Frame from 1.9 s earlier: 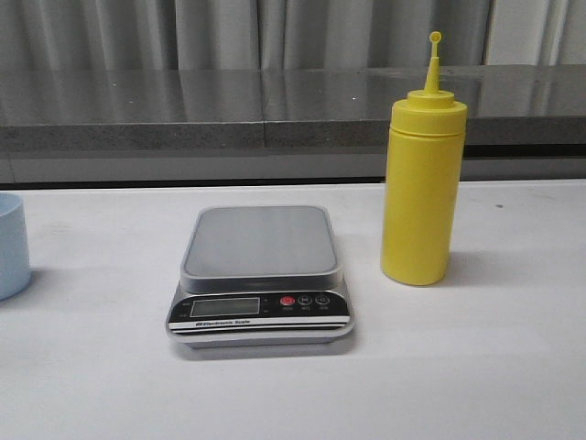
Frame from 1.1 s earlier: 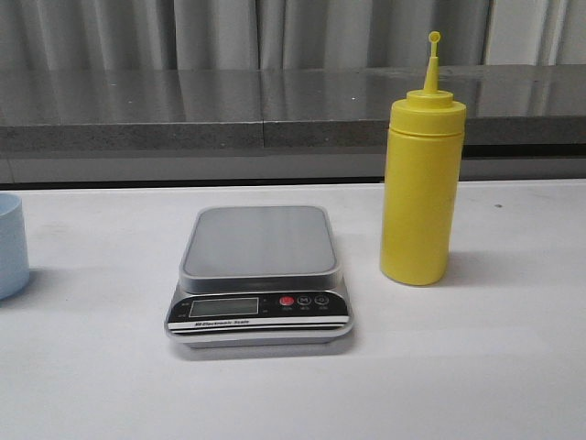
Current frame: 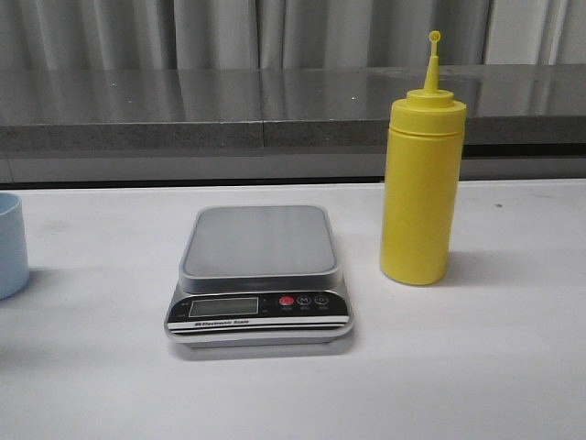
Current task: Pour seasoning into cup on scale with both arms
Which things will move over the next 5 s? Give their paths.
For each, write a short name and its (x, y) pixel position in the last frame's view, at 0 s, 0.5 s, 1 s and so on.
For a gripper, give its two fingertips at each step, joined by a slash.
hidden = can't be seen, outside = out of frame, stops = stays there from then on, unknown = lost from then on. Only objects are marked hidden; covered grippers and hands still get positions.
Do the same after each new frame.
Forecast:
light blue cup: (2, 245) (2, 245) (2, 245) (2, 245) (6, 213) (146, 137) (210, 165) (253, 188) (259, 195) stops
robot's left gripper: outside outside outside outside outside (100, 106)/(103, 105) (209, 130)/(211, 129) (223, 155)/(225, 155) (236, 164)/(239, 164) (224, 170)/(250, 171) (202, 104)/(254, 101)

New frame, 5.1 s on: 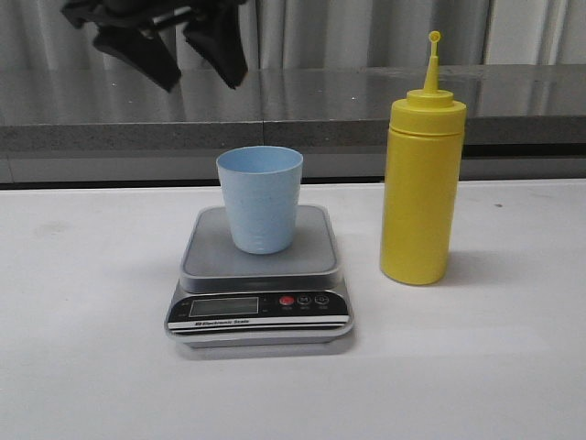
robot's left gripper: (182, 77)/(234, 73) outside/(7, 5) outside stops
robot's right gripper: outside outside outside outside outside outside outside outside (584, 101)/(584, 101) (505, 175)/(566, 163) (472, 193)/(529, 181)

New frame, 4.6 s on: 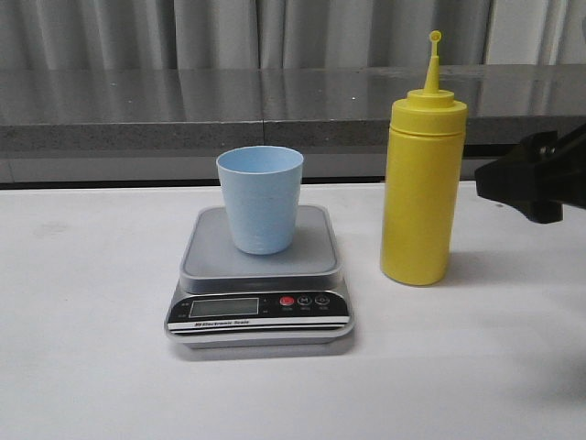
yellow squeeze bottle: (422, 181) (422, 181) (422, 181) (422, 181) (421, 181) (417, 180) (416, 180) (421, 159) (418, 152) (407, 128) (400, 114)
robot's right gripper: (500, 183)/(560, 171) (466, 191)/(522, 179) (446, 197)/(499, 186) (430, 194)/(481, 182) (415, 176)/(464, 166) (392, 188)/(438, 179) (381, 187)/(421, 178) (384, 171)/(425, 158) (389, 182)/(414, 145) (387, 157)/(398, 109) (392, 151)/(386, 97)

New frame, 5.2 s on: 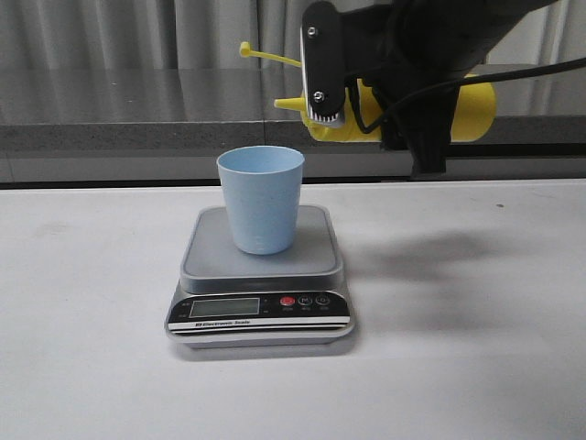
yellow squeeze bottle: (396, 108) (380, 90) (372, 81) (386, 81) (401, 59) (414, 15) (453, 26) (455, 64) (454, 107) (436, 145) (421, 176)
robot's right gripper: (387, 143)/(378, 89) (387, 121)/(367, 70) (369, 111)/(343, 60) (375, 117)/(364, 61) (371, 87)/(401, 36) (372, 27)/outside (409, 30)/(459, 14) (410, 49)/(453, 34) (418, 117)/(462, 106) (397, 152)/(439, 142) (386, 186)/(424, 173)

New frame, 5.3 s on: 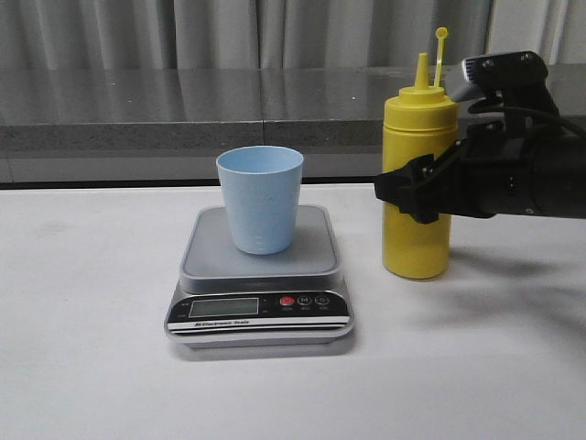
robot's right gripper: (385, 187)/(423, 174) (382, 187)/(420, 175) (382, 189)/(422, 176) (381, 192)/(423, 178) (384, 192)/(426, 179) (410, 191)/(456, 178) (453, 181)/(505, 170) (570, 74)/outside outside stops

